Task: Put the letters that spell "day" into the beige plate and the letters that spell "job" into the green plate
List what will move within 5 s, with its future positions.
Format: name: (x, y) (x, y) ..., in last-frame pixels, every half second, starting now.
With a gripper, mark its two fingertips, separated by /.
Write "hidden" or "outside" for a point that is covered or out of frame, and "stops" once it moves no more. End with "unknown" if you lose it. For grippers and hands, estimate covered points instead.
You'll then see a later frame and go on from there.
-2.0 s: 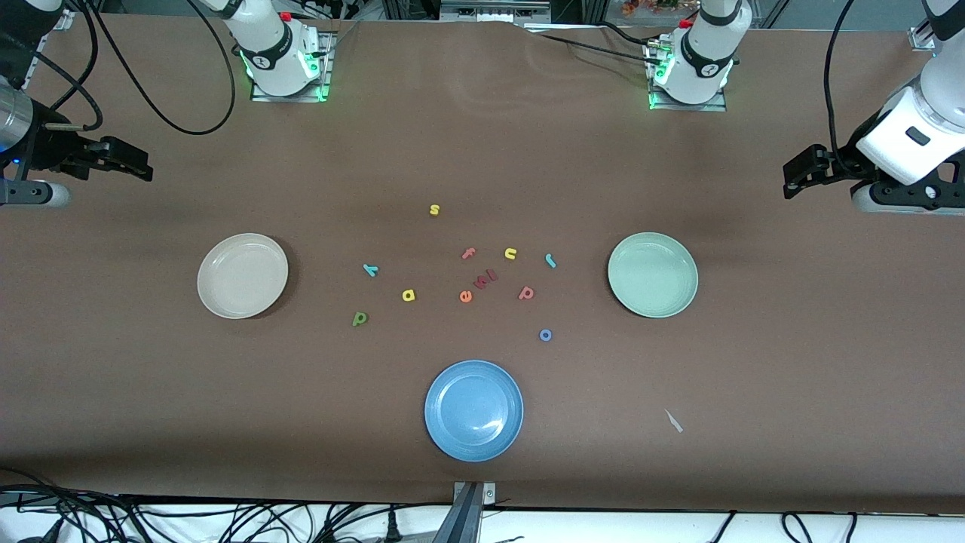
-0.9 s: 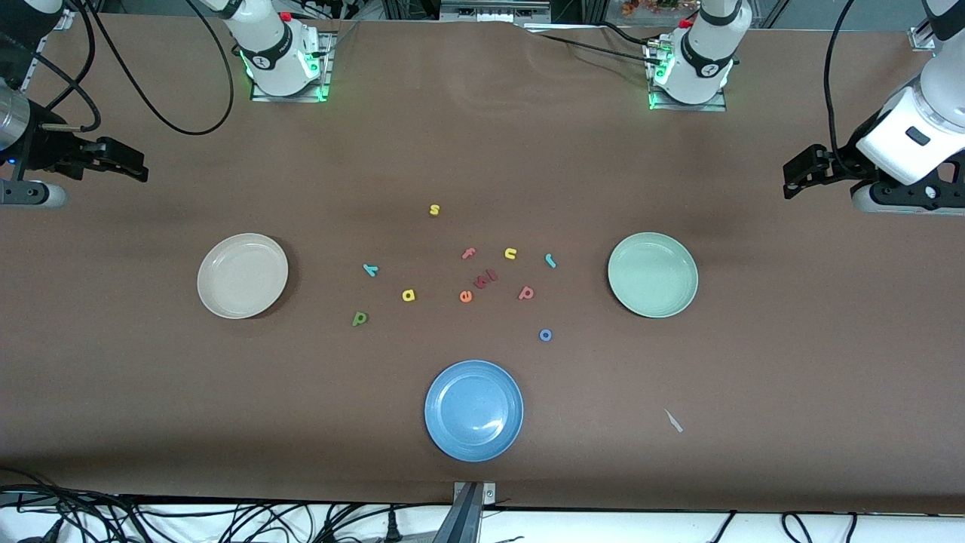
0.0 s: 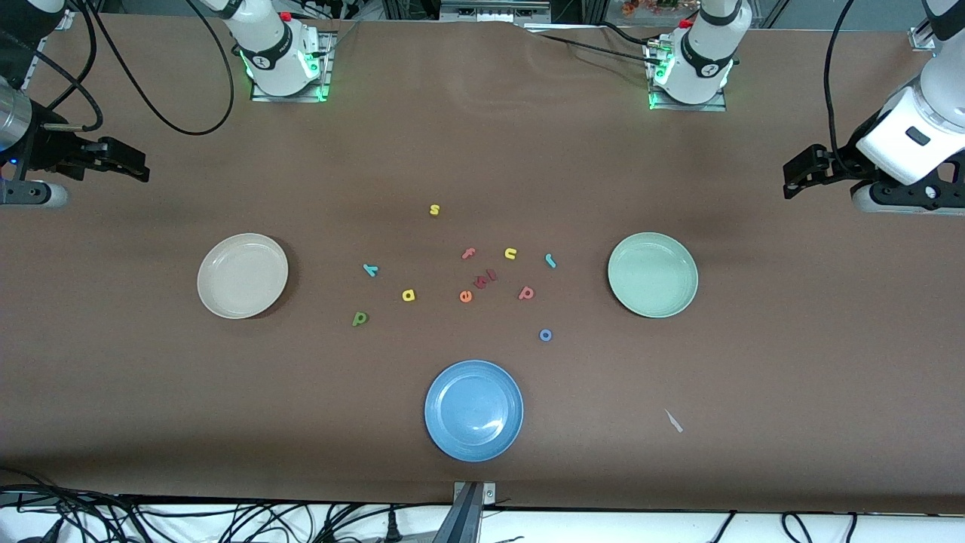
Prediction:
robot's left gripper: (786, 194)/(848, 196) (786, 194)/(848, 196) (786, 194)/(848, 196) (786, 194)/(848, 196) (786, 194)/(848, 196) (786, 194)/(848, 196) (786, 194)/(848, 196) (786, 194)/(848, 196) (785, 195)/(846, 197) (746, 206)/(804, 211) (681, 229)/(733, 239)
robot's right gripper: (86, 174)/(145, 176) (88, 174)/(146, 176) (88, 174)/(147, 176) (88, 174)/(147, 176) (88, 174)/(147, 176) (88, 174)/(147, 176) (88, 174)/(147, 176) (88, 174)/(147, 176) (95, 175)/(153, 176) (95, 175)/(154, 176) (153, 197)/(209, 192)

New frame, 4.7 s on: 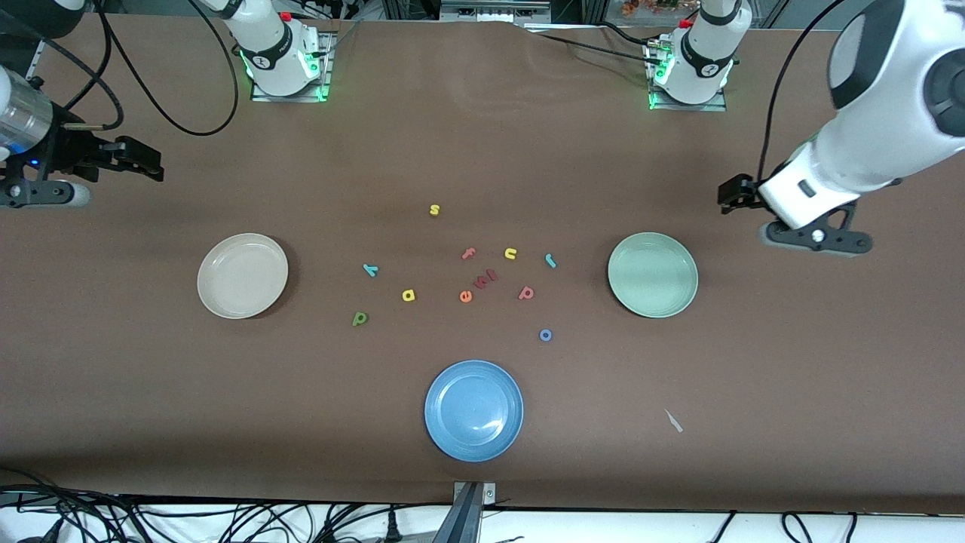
robot's left gripper: (723, 209)/(779, 217) (659, 249)/(710, 254) (592, 300)/(639, 296) (561, 342)/(604, 339) (540, 342)/(581, 346) (528, 334)/(567, 340) (524, 329)/(558, 333) (530, 331)/(559, 335) (532, 332)/(558, 336) (539, 334)/(551, 336) (544, 337)/(555, 338)
robot's right gripper: (102, 176)/(160, 176) (170, 209)/(224, 203) (245, 242)/(292, 244) (318, 275)/(361, 281) (324, 295)/(363, 304) (334, 304)/(371, 314) (341, 313)/(374, 321) (352, 318)/(365, 322) (353, 320)/(364, 323) (299, 319)/(311, 320) (261, 299)/(273, 298)

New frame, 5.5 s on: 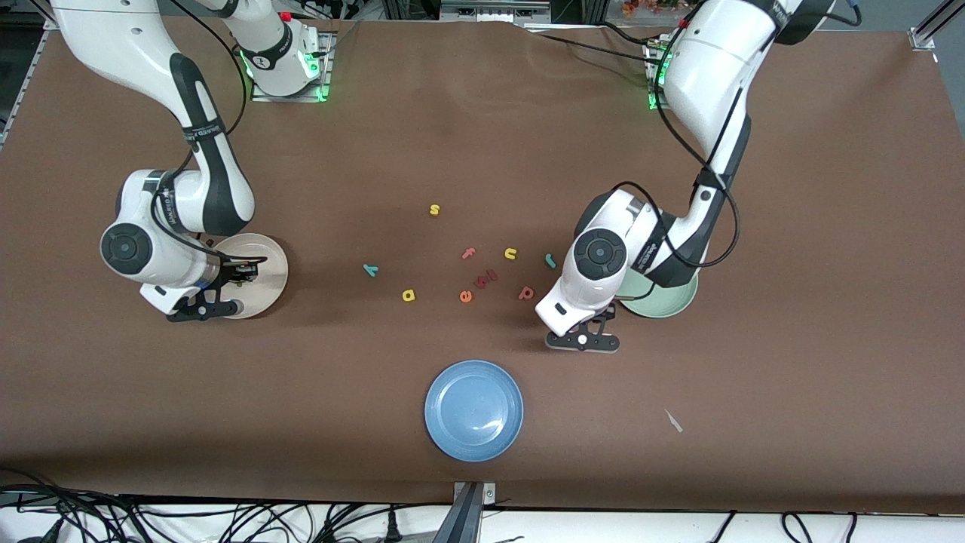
robot's left gripper: (567, 320)/(578, 321) (602, 286)/(614, 286) (642, 266)/(653, 266) (637, 264)/(647, 264) (635, 263)/(650, 263) (615, 263)/(657, 265) (600, 259)/(645, 262) (562, 261)/(607, 264) (524, 276)/(564, 289) (507, 270)/(542, 287) (511, 281)/(540, 298)
robot's right gripper: (236, 278)/(248, 277) (227, 277)/(252, 273) (253, 266)/(294, 263) (297, 258)/(337, 251) (317, 266)/(354, 246) (353, 277)/(384, 251) (359, 285)/(386, 256) (358, 282)/(381, 256) (361, 280)/(375, 263) (365, 275)/(370, 269) (361, 274)/(365, 269)

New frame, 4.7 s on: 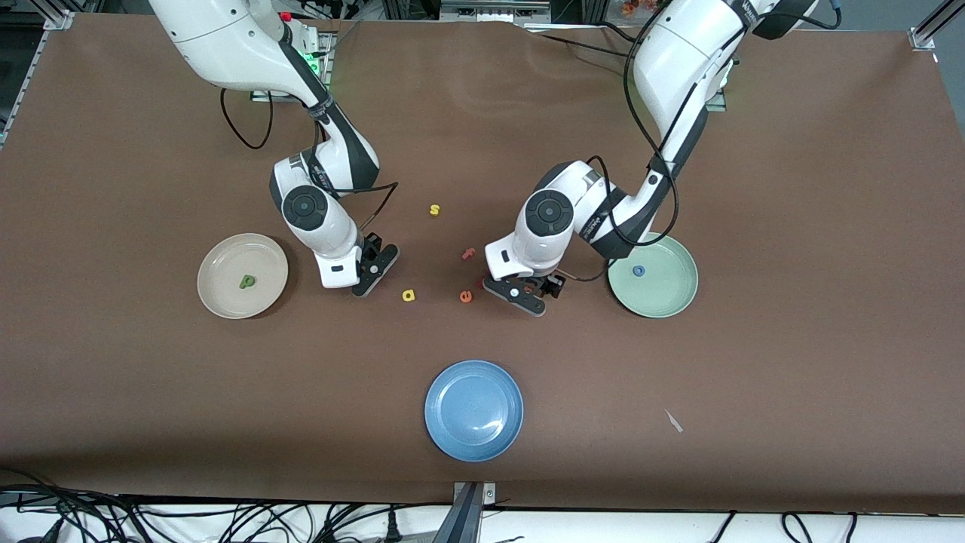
robot's left gripper: (508, 274)/(541, 291) (511, 282)/(538, 298) (516, 286)/(538, 299) (522, 290)/(532, 296) (525, 292)/(534, 297) (566, 277)/(577, 281) (613, 272)/(624, 276) (633, 271)/(644, 275) (662, 259)/(672, 263) (656, 254)/(666, 258) (654, 256)/(678, 264)
robot's right gripper: (365, 275)/(370, 269) (347, 269)/(353, 265) (270, 261)/(276, 258) (248, 259)/(261, 255) (253, 265)/(289, 251) (276, 272)/(314, 262) (306, 281)/(346, 276) (356, 286)/(395, 284) (378, 292)/(417, 289) (387, 293)/(425, 286) (389, 297)/(421, 291)

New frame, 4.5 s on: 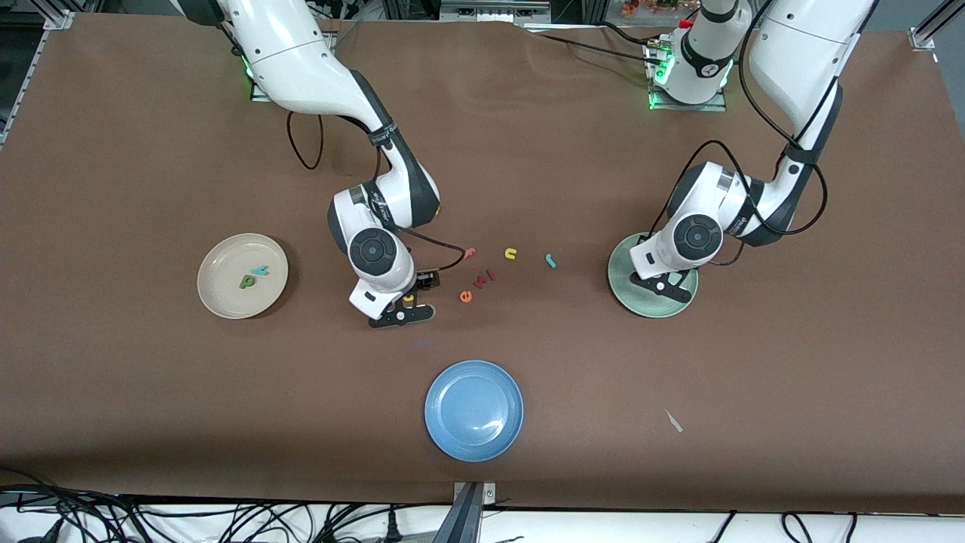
yellow letter a: (409, 296) hidden hidden hidden hidden hidden hidden hidden hidden hidden (235, 278)
robot's left gripper: (656, 254)/(666, 258) (654, 255)/(679, 264) (625, 248)/(667, 255) (567, 248)/(607, 238) (543, 265)/(573, 251) (539, 266)/(562, 254) (545, 262)/(555, 257) (546, 261)/(549, 260) (567, 261)/(570, 259) (616, 270)/(619, 269) (646, 277)/(650, 277)
robot's right gripper: (387, 293)/(425, 287) (389, 297)/(421, 291) (394, 298)/(417, 294) (401, 299)/(412, 297) (374, 305)/(386, 304) (317, 292)/(330, 292) (249, 276)/(261, 276) (213, 270)/(240, 270) (231, 266)/(273, 264) (235, 258)/(280, 255) (187, 247)/(236, 241)

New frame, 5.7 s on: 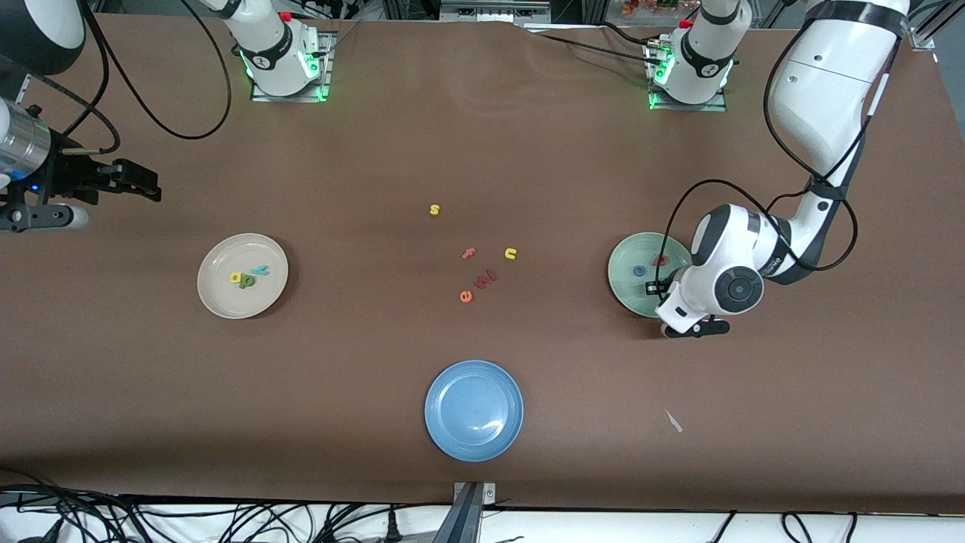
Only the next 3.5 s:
robot's left gripper: (661, 285)/(664, 284) (651, 285)/(673, 283) (667, 275)/(712, 271) (695, 263)/(747, 266) (737, 240)/(797, 246) (763, 208)/(823, 214) (779, 204)/(840, 215) (804, 208)/(866, 216)
robot's right gripper: (100, 198)/(156, 196) (74, 173)/(136, 170) (77, 177)/(137, 175) stops

